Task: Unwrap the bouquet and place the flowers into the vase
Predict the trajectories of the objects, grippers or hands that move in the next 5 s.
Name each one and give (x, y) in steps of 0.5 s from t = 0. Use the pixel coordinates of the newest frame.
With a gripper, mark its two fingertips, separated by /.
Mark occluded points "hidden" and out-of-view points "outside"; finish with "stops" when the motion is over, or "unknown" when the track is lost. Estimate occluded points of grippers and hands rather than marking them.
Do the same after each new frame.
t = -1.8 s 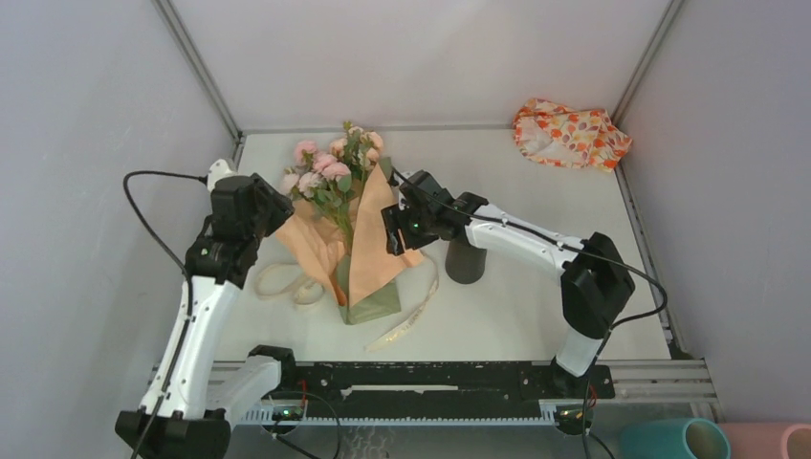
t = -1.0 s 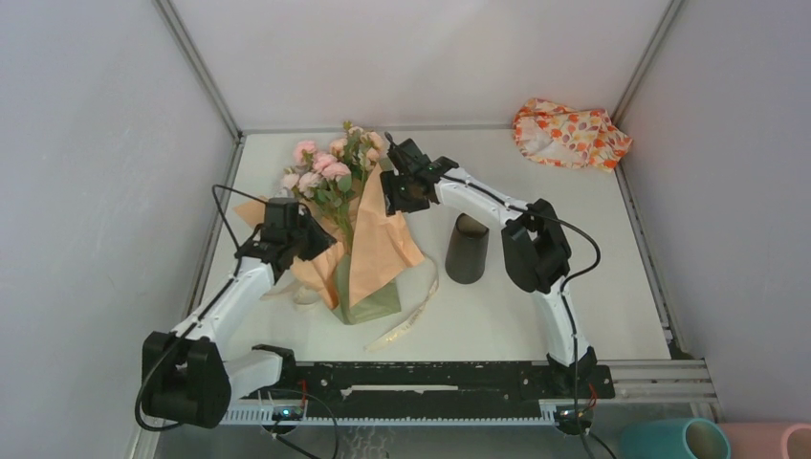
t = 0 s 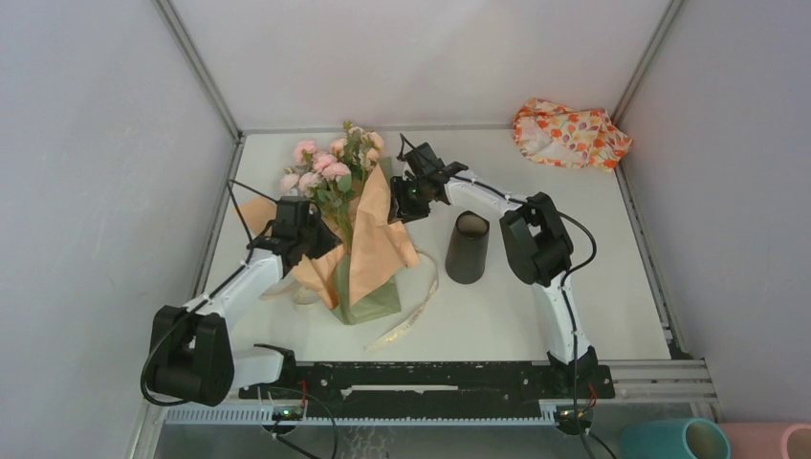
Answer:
orange and green wrapping paper: (341, 243) (341, 243) (342, 243) (342, 243) (342, 243) (339, 243) (338, 243) (334, 245) (352, 236) (368, 230) (374, 229)
peach flower stem: (360, 181) (360, 181) (360, 181) (360, 181) (360, 181) (360, 181) (360, 181) (360, 181) (365, 174) (372, 170) (374, 170)
pink double-bloom flower stem: (337, 198) (337, 198) (337, 198) (337, 198) (337, 198) (337, 198) (337, 198) (335, 199) (347, 191) (356, 188) (357, 188)
pale pink flower stem: (318, 210) (318, 210) (318, 210) (318, 210) (318, 210) (318, 210) (318, 210) (317, 210) (333, 205) (342, 203) (343, 203)
small-bloom pink flower spray: (333, 181) (333, 181) (333, 181) (333, 181) (333, 181) (333, 181) (333, 181) (332, 182) (342, 178) (348, 175) (348, 175)
robot's left gripper: (337, 243)/(340, 241) (338, 245)/(341, 243) (339, 252)/(342, 250) (345, 254)/(347, 252) (356, 236)/(359, 234) (360, 258)/(362, 257) (361, 258)/(362, 257) (360, 258)/(362, 258) (353, 255)/(355, 254) (345, 258)/(346, 258) (348, 261)/(350, 260)
robot's right gripper: (390, 220)/(403, 220) (393, 221)/(393, 221) (410, 184)/(410, 184) (422, 179)/(434, 179) (397, 178)/(414, 177) (379, 199)/(397, 197) (383, 210)/(400, 208) (383, 226)/(383, 226) (391, 202)/(391, 202) (411, 190)/(411, 190) (412, 194)/(415, 194)

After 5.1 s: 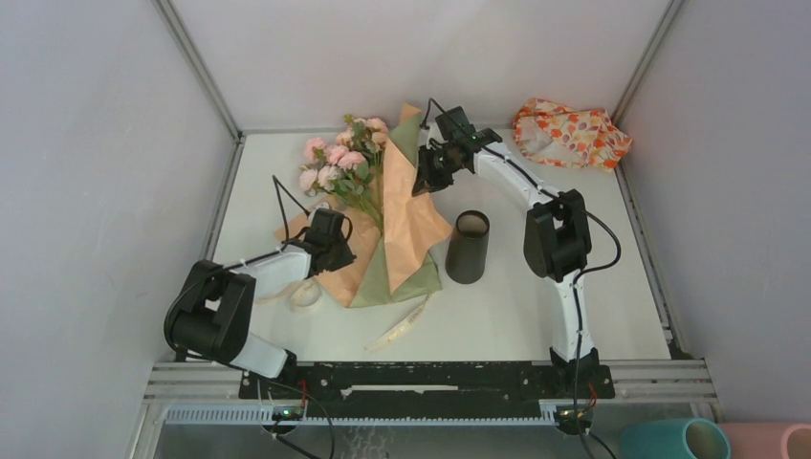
orange and green wrapping paper: (375, 228) (381, 224) (390, 219) (389, 217) (385, 217) (381, 219) (380, 220) (380, 221) (380, 223) (378, 242) (376, 244)
robot's left gripper: (349, 260)/(350, 259) (352, 253)/(353, 252) (347, 248)/(348, 247) (337, 246)/(338, 245) (311, 246)/(312, 245) (347, 231)/(348, 230) (382, 251)/(383, 250) (379, 268)/(381, 267) (377, 275)/(379, 275) (348, 246)/(351, 245) (351, 275)/(353, 274)
robot's right gripper: (414, 194)/(415, 194) (452, 195)/(452, 195) (489, 194)/(489, 194) (502, 196)/(502, 196) (505, 172)/(514, 174) (423, 144)/(446, 140) (396, 197)/(415, 192) (390, 213)/(406, 208) (393, 251)/(403, 247) (385, 302)/(393, 296) (388, 316)/(396, 309)

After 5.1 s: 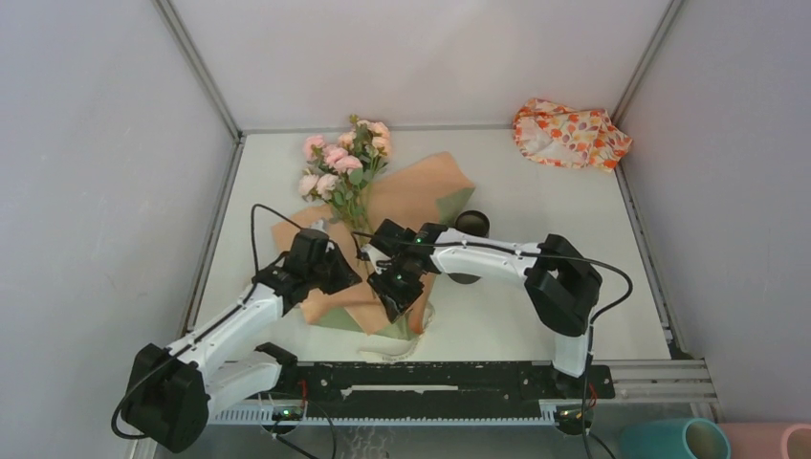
orange and green wrapping paper: (375, 245) (373, 247) (371, 261) (374, 270) stops
peach flower stem: (373, 175) (373, 175) (373, 175) (373, 175) (373, 175) (373, 175) (373, 175) (373, 175) (373, 175) (372, 174) (360, 152)
robot's left gripper: (358, 280)/(360, 279) (396, 311)/(398, 311) (395, 349)/(398, 350) (392, 346)/(395, 347) (290, 220)/(310, 209) (302, 221)/(327, 207) (336, 209)/(355, 199) (363, 180)/(379, 174) (364, 170)/(381, 165) (374, 185)/(381, 183) (367, 172)/(367, 172)
robot's right gripper: (390, 321)/(398, 313) (390, 270)/(401, 265) (394, 266)/(404, 262) (404, 287)/(415, 283) (359, 209)/(374, 205) (365, 222)/(377, 220) (407, 213)/(416, 212) (419, 164)/(429, 164) (419, 184)/(428, 184) (418, 182)/(426, 182) (430, 190)/(438, 190)

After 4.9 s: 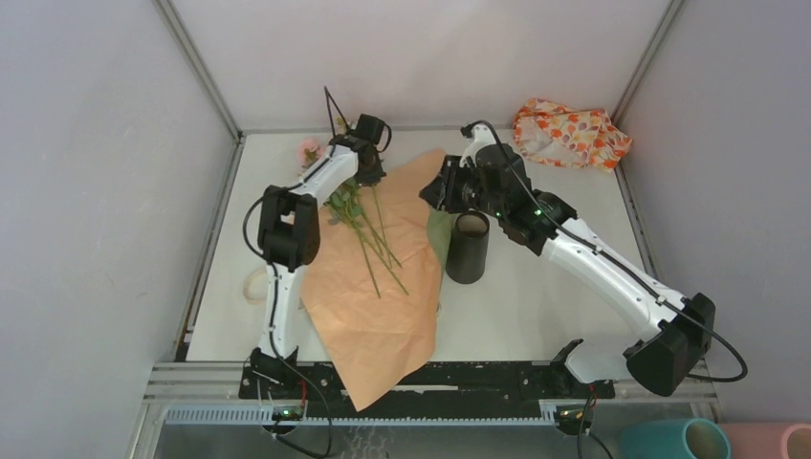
peach flower stem: (370, 170) (339, 100) (436, 87) (466, 91) (469, 105) (477, 138) (485, 170) stops
robot's left gripper: (373, 183)/(373, 183) (350, 107)/(350, 107) (463, 111)/(463, 111) (473, 96)/(473, 96) (476, 134)/(476, 134) (471, 150)/(482, 153) (435, 163)/(457, 170) (330, 152)/(356, 144) (351, 193)/(367, 183) (342, 178)/(349, 172) (345, 189)/(351, 185)
robot's right gripper: (421, 193)/(429, 193) (492, 170)/(500, 170) (540, 177)/(548, 180) (541, 179)/(549, 182) (533, 178)/(541, 179) (523, 176)/(536, 178) (502, 167)/(514, 166) (413, 166)/(426, 162) (400, 179)/(415, 175) (415, 182)/(429, 179) (423, 187)/(436, 184)

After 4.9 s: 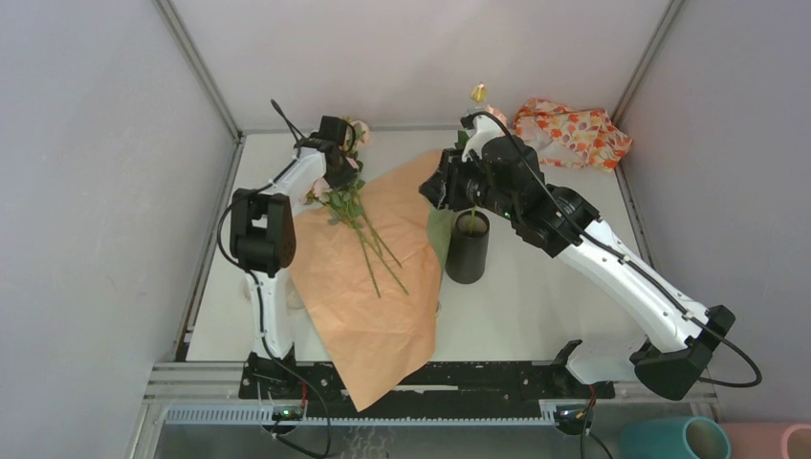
pink double-bloom flower stem: (350, 200) (350, 203) (344, 186) (346, 151) (383, 117) (388, 107) (388, 129) (388, 152) (387, 175) (392, 200) (409, 209)
robot's left gripper: (345, 188)/(351, 184) (348, 192)/(348, 192) (331, 164)/(331, 164) (319, 131)/(319, 131) (361, 79)/(361, 79) (394, 84)/(394, 84) (354, 111)/(354, 111) (374, 135)/(374, 135) (373, 151)/(373, 151) (397, 177)/(397, 177) (408, 190)/(408, 190)
robot's right gripper: (422, 187)/(435, 184) (423, 189)/(435, 187) (425, 190)/(437, 188) (427, 189)/(438, 188) (471, 181)/(483, 181) (489, 168)/(504, 165) (430, 176)/(434, 175) (426, 161)/(424, 160) (416, 154)/(414, 157) (414, 150)/(411, 153) (397, 156)/(394, 161)

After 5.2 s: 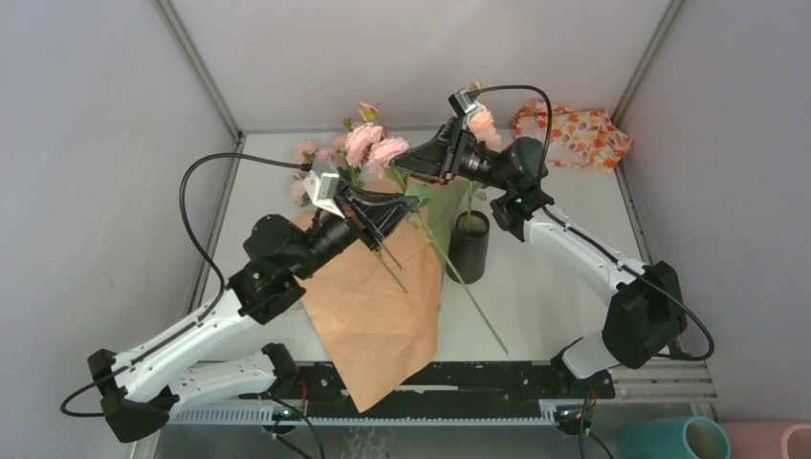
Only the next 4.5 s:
pink double-bloom flower stem: (416, 213) (416, 209) (424, 198) (441, 159) (458, 108) (471, 97) (467, 130) (459, 172) (462, 186) (463, 189)
robot's left gripper: (417, 197)/(417, 197) (410, 199)/(412, 200) (378, 189)/(397, 210) (344, 182)/(366, 199) (342, 189)/(368, 198) (335, 188)/(363, 196) (337, 188)/(364, 196) (344, 191)/(374, 195) (323, 189)/(345, 175) (352, 183)/(367, 171)
robot's right gripper: (390, 160)/(387, 163) (381, 170)/(381, 170) (390, 158)/(390, 158) (459, 120)/(459, 120) (472, 62)/(472, 62) (472, 60)/(472, 60) (457, 108)/(457, 108) (450, 158)/(450, 158) (465, 172)/(465, 172) (462, 179)/(462, 179)

